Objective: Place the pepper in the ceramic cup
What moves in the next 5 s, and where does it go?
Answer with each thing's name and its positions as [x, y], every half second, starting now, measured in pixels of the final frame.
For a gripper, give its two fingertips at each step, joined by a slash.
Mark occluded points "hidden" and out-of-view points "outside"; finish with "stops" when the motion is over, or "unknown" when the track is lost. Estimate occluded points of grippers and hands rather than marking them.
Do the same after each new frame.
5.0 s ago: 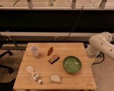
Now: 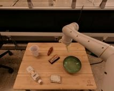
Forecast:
robot's right gripper: [67, 52]/[59, 44] [65, 52]/[57, 44] [64, 51]/[56, 44] [63, 50]/[54, 44] [62, 49]/[53, 44] [61, 49]/[51, 44] [60, 49]/[51, 44] [59, 49]/[49, 45] [58, 49]/[48, 45] [56, 51]/[47, 49] [55, 53]/[47, 51]

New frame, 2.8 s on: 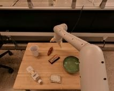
dark red pepper: [50, 51] [50, 51] [50, 51] [50, 51] [50, 51] [49, 51] [48, 49] [46, 48] [45, 47] [43, 46] [42, 45]
robot's right gripper: [60, 49]/[51, 44] [59, 49]/[50, 44] [58, 49]/[48, 45] [57, 50]/[48, 47] [55, 52]/[46, 50] [53, 53]/[48, 52] [51, 52]/[50, 51] [49, 49]/[49, 49] [47, 47]/[46, 47] [45, 46]/[45, 46] [44, 46]/[43, 46]

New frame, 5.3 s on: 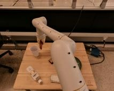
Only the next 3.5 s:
dark red pepper: [41, 45] [39, 44] [38, 44] [35, 44] [33, 44] [32, 45] [33, 46] [34, 46]
robot's right gripper: [42, 45]/[41, 45] [40, 45]/[40, 45] [40, 45]/[39, 45] [35, 45]/[35, 45] [33, 45]/[33, 45] [35, 45]/[30, 45] [38, 45]/[27, 45] [39, 46]/[27, 45]

